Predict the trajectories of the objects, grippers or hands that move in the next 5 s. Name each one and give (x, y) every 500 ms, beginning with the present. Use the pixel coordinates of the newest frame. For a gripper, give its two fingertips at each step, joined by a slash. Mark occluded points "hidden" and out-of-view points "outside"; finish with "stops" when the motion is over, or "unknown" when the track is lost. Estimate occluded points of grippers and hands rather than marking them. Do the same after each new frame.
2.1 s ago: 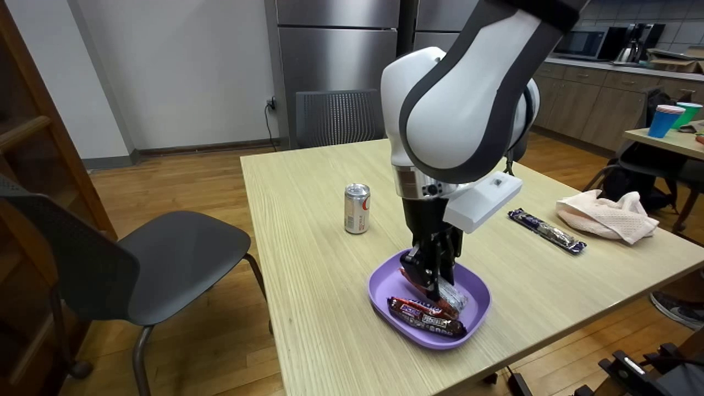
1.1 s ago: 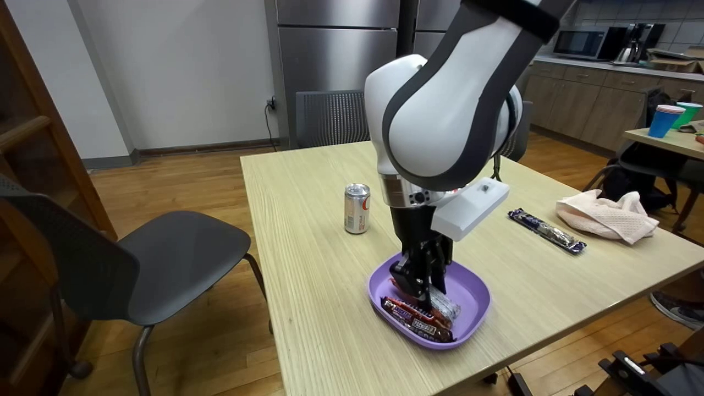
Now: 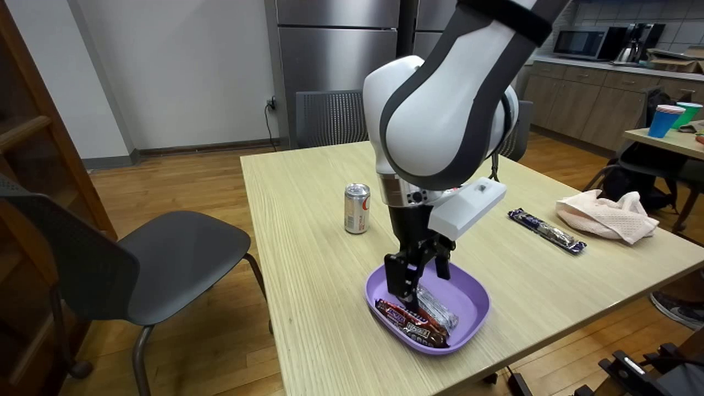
gripper: (441, 278)/(415, 309) (449, 262)/(422, 288) (474, 245)/(445, 267) (502, 235)/(473, 252) (526, 227)/(495, 240) (544, 218)/(513, 229) (550, 217)/(520, 227) (552, 219)/(521, 230) (554, 221)/(524, 231) (552, 220)/(522, 228) (544, 219)/(515, 228)

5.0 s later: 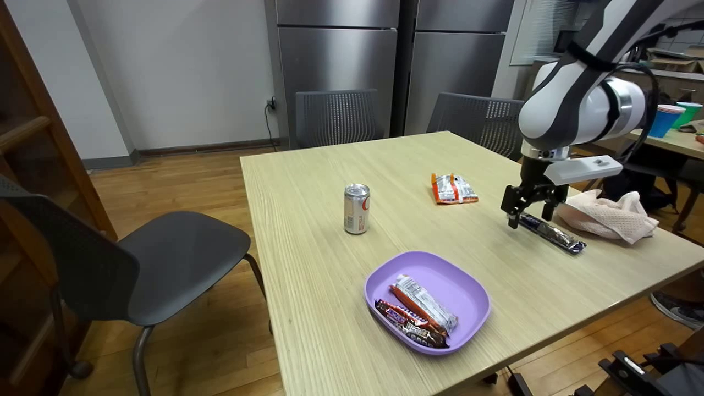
dark blue nut bar: (547, 231) (547, 231) (544, 232) (541, 233) (535, 232) (521, 228) (500, 225) (482, 228) (467, 234) (453, 242) (443, 251)
gripper: (544, 219)/(515, 228) (544, 220)/(515, 228) (539, 223)/(518, 229) (531, 225)/(520, 228) (528, 223)/(518, 226) (511, 218)/(501, 221) (489, 215)/(480, 220) (470, 217)/(461, 223) (454, 221)/(444, 227) (440, 229)/(430, 236) (429, 237)/(419, 244)

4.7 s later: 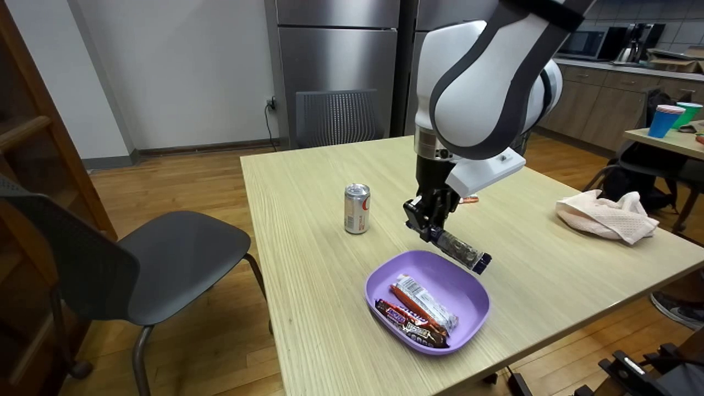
dark blue nut bar: (449, 245) (441, 254) (444, 265) (446, 274) (448, 283) (444, 289) stops
gripper: (436, 232)/(426, 239) (428, 240)/(417, 247) (430, 251)/(419, 259) (430, 262)/(419, 270) (431, 268)/(421, 277) (438, 260)/(416, 279) (447, 247)/(417, 269) (466, 231)/(435, 248) (491, 220)/(459, 234) (517, 213)/(484, 226) (541, 210)/(507, 221)

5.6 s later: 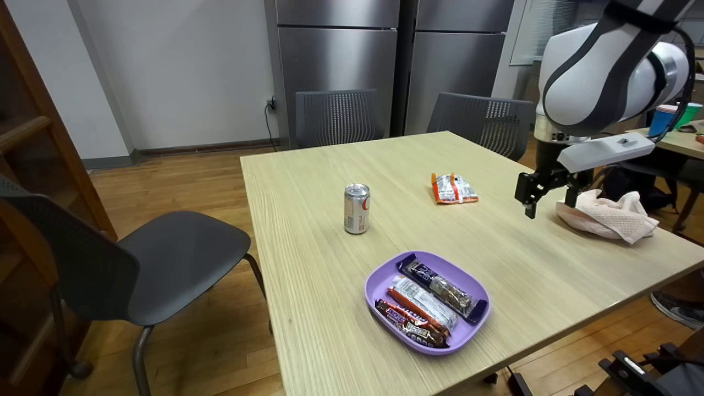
gripper: (567, 205)/(532, 217) (591, 207)/(554, 218) (607, 206)/(569, 217) (610, 206)/(573, 217) (613, 205)/(576, 217) (620, 205)/(582, 217) (630, 200)/(592, 214) (639, 195)/(600, 210) (633, 199)/(601, 213) (620, 208)/(610, 212) (611, 209)/(610, 210)

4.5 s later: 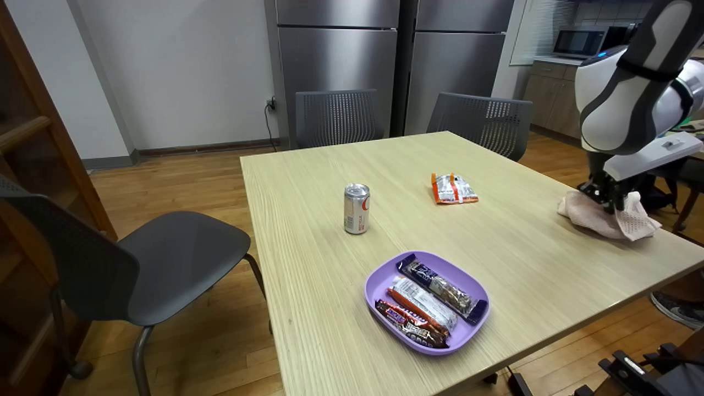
pale pink cloth: (609, 217) (608, 217) (606, 217) (604, 219) (604, 223) (597, 223) (587, 224) (574, 227) (558, 230) (544, 233) (525, 240)
gripper: (619, 208)/(610, 212) (610, 209)/(610, 210) (598, 211)/(597, 211) (585, 215)/(584, 215) (572, 216)/(571, 216) (557, 217)/(556, 217) (540, 217)/(539, 217) (523, 218)/(523, 218) (509, 222)/(508, 222) (496, 227)/(496, 227) (477, 233)/(477, 234)

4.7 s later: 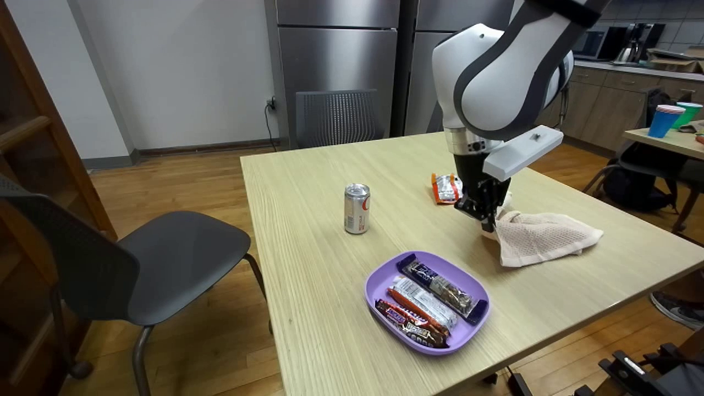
pale pink cloth: (538, 235) (513, 245) (488, 254) (465, 267) (451, 281) (449, 291) (450, 294) (453, 294) (456, 294) (459, 297) (462, 300)
gripper: (489, 229)/(488, 230) (465, 238)/(464, 238) (435, 247)/(434, 248) (410, 271)/(409, 272) (390, 290)/(390, 291) (387, 301)/(387, 303) (397, 310)/(397, 312) (399, 301)/(399, 302) (406, 301)/(406, 303) (412, 304)/(412, 305) (420, 309)/(420, 310)

